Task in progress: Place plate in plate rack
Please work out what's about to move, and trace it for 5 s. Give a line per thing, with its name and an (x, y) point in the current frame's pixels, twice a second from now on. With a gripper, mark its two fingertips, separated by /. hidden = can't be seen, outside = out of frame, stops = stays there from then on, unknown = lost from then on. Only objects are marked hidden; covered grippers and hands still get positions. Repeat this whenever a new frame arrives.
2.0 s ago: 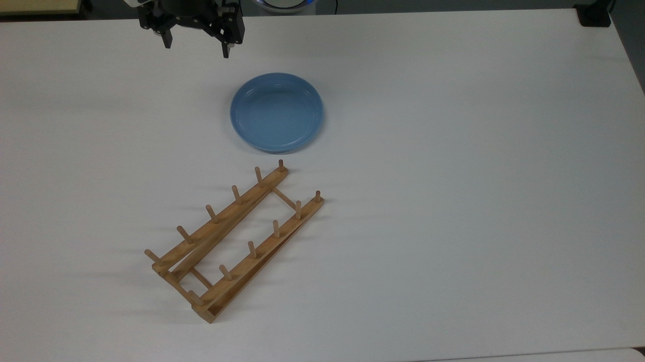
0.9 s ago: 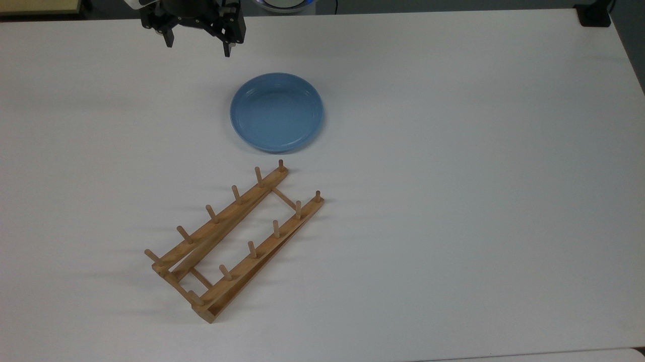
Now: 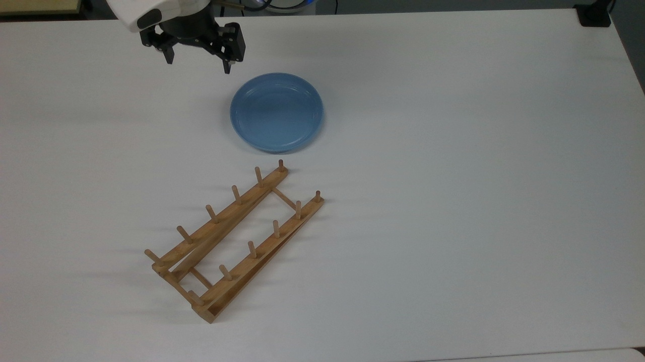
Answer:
blue plate: (276, 113) (276, 113) (276, 113) (276, 113) (276, 113) (276, 113) (276, 113) (279, 113) (284, 115) (288, 116) (295, 105)
gripper: (174, 60)/(226, 69) (168, 73)/(220, 82) (173, 90)/(225, 96) (176, 106)/(226, 105) (204, 120)/(238, 112) (220, 125)/(249, 116) (226, 130)/(250, 123) (237, 130)/(249, 126) (242, 128)/(246, 127) (245, 128)/(248, 127) (244, 111)/(246, 110)

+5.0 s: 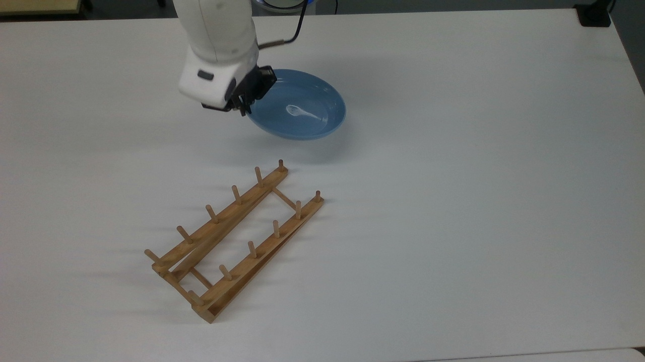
blue plate: (295, 105) (292, 127) (262, 163) (230, 174) (226, 181) (233, 188) (250, 188) (264, 182) (257, 186) (252, 188) (255, 194)
gripper: (244, 111)/(246, 110) (231, 123)/(233, 122) (195, 143)/(199, 143) (161, 145)/(164, 146) (173, 154)/(176, 154) (175, 156)/(178, 157) (197, 154)/(200, 155) (210, 152)/(213, 153) (207, 150)/(210, 151) (201, 150)/(204, 151) (207, 159)/(210, 160)

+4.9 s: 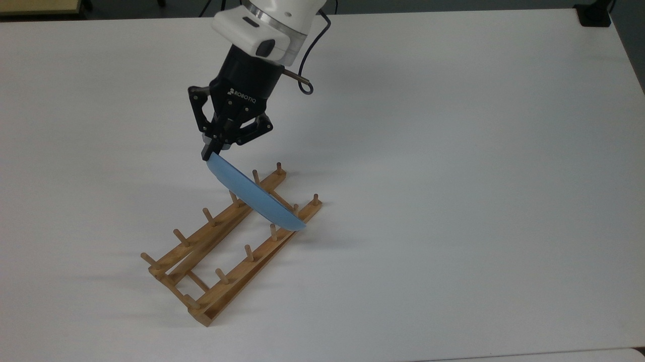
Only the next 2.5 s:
gripper: (206, 158)/(209, 159) (206, 165)/(226, 171) (210, 164)/(240, 174) (237, 145)/(283, 161) (244, 88)/(295, 96) (230, 63)/(281, 71)

